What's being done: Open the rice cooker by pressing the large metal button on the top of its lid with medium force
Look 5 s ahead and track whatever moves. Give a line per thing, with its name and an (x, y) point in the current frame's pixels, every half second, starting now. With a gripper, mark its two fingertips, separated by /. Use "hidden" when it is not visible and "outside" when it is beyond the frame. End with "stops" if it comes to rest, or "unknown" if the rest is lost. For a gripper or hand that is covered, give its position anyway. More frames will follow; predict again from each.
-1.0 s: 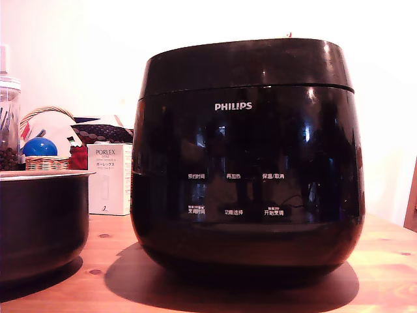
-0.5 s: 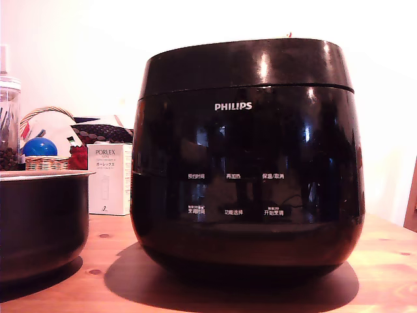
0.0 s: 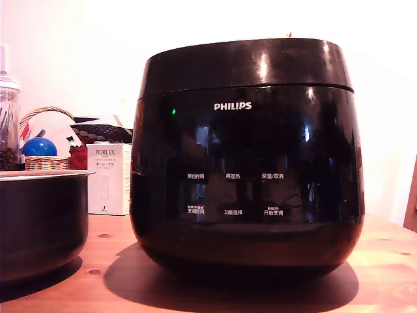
black rice cooker lid: (246, 68) (246, 68) (246, 68) (246, 68) (246, 68) (246, 68) (246, 68) (246, 68) (246, 68) (246, 68) (245, 49)
black robot gripper: outside outside outside outside (242, 33)/(239, 37) (244, 40)/(241, 43) (247, 47)/(244, 49) (249, 48)/(246, 50) (251, 48)/(248, 50) (250, 47)/(247, 50) (210, 10)/(206, 14)

